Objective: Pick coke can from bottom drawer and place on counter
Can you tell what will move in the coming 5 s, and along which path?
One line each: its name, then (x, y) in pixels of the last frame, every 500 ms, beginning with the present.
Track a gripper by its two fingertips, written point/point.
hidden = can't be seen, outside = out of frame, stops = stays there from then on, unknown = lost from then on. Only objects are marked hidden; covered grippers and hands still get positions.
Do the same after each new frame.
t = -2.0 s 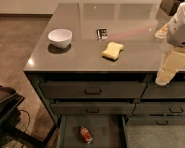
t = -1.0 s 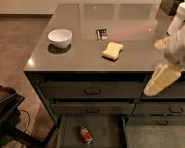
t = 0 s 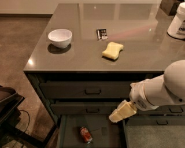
white gripper with yellow fingers: (111, 119)/(132, 85) (106, 130)/(128, 98) (98, 137)/(121, 108) (91, 141)/(113, 117) (87, 144)/(110, 123) (82, 145)/(103, 126) (80, 145)/(101, 126) (81, 141)/(102, 124) (83, 137)/(103, 121) (80, 139)/(99, 124) (78, 140)/(98, 126)

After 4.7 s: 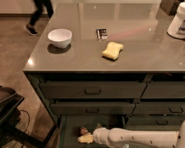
white gripper with yellow fingers: (79, 140)/(99, 125) (78, 141)/(97, 127) (77, 139)/(96, 127) (78, 138)/(96, 126) (77, 138)/(95, 126) (76, 139)/(94, 127) (76, 140)/(94, 128) (77, 139)/(93, 129) (79, 137)/(91, 130) (80, 136)/(89, 131) (80, 136)/(89, 131)

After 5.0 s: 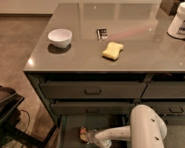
red coke can: (85, 135) (85, 136) (88, 137) (91, 139) (94, 140) (95, 139) (94, 137) (91, 136) (89, 138) (95, 131) (106, 114)
white gripper with yellow fingers: (80, 136)/(89, 131) (81, 137)/(89, 132) (83, 138)/(92, 133) (86, 140)/(95, 134) (90, 141)/(99, 135) (90, 141)/(99, 134) (87, 140)/(97, 132) (84, 140)/(94, 131) (82, 143)/(92, 133) (88, 136)/(98, 124) (100, 119)/(109, 107)

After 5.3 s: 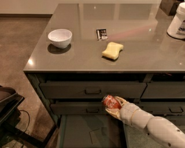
red coke can: (112, 104) (112, 103) (111, 101) (110, 96) (110, 94) (112, 86) (118, 68) (123, 52) (126, 44) (127, 48) (127, 51)
white gripper with yellow fingers: (106, 109)/(115, 97) (105, 109)/(114, 96) (105, 108)/(112, 93) (105, 106)/(111, 87) (105, 104)/(111, 85) (107, 96)/(113, 76) (114, 79)/(119, 57) (120, 62)/(124, 41) (123, 53)/(126, 34) (124, 57)/(127, 38) (124, 60)/(128, 42)

